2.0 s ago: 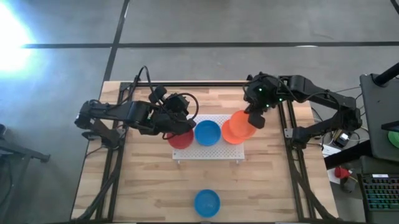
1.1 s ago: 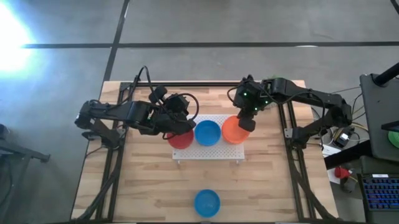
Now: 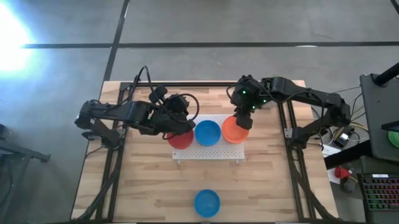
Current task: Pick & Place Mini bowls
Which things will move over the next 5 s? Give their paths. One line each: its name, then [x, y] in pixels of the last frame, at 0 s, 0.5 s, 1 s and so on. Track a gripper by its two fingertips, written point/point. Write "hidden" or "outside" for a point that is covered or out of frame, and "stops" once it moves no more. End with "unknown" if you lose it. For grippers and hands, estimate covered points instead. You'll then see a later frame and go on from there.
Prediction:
robot's left gripper: [185, 97]/[188, 101] [185, 97]/[188, 101] [185, 97]/[188, 101] [185, 97]/[188, 101] [185, 97]/[188, 101] [184, 97]/[187, 101] [186, 103]/[189, 107] [191, 148]/[192, 152] [199, 180]/[199, 184] [196, 190]/[197, 194] [199, 194]/[201, 198]
robot's right gripper: [234, 116]/[234, 112] [234, 113]/[234, 110] [234, 115]/[235, 113] [233, 113]/[233, 111] [234, 111]/[234, 109] [235, 116]/[236, 113] [236, 111]/[236, 109] [251, 118]/[251, 116] [258, 118]/[258, 115] [259, 120]/[258, 117] [258, 122]/[257, 119]

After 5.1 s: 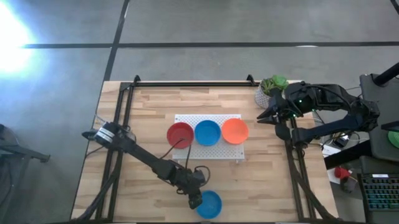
blue mini bowl: [208, 205] [204, 205] [200, 188] [198, 157] [198, 126] [202, 123] [206, 127] [206, 130] stops
robot's left gripper: [200, 195]/[201, 198] [198, 198]/[199, 199] [199, 193]/[199, 193] [193, 140]/[193, 140] [193, 117]/[193, 117] [198, 111]/[198, 111] [203, 118]/[203, 118] [203, 119]/[203, 120] [203, 118]/[205, 123] [206, 111]/[207, 115] [207, 115]/[207, 115]

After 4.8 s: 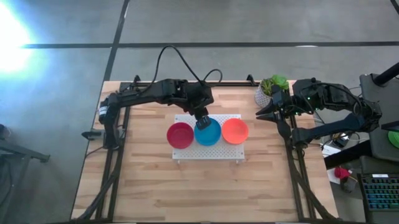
robot's left gripper: [207, 113]/[207, 114] [205, 118]/[205, 118] [206, 106]/[206, 106] [190, 93]/[190, 93] [168, 93]/[168, 93] [143, 99]/[143, 99] [122, 102]/[122, 102] [116, 104]/[116, 104] [132, 111]/[132, 111] [149, 117]/[149, 117] [155, 121]/[155, 121]
robot's right gripper: [256, 118]/[256, 115] [256, 118]/[256, 115] [258, 114]/[258, 112] [274, 106]/[274, 106] [288, 109]/[288, 109] [291, 114]/[291, 114] [289, 118]/[289, 118] [297, 118]/[297, 118] [289, 121]/[289, 121] [273, 127]/[273, 127] [262, 131]/[262, 131]

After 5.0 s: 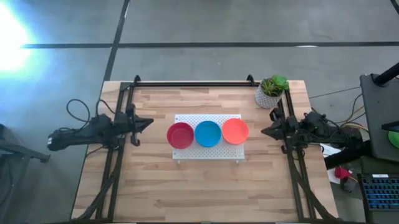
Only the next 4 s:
robot's right gripper: [262, 131]/[262, 131] [255, 137]/[255, 137] stops

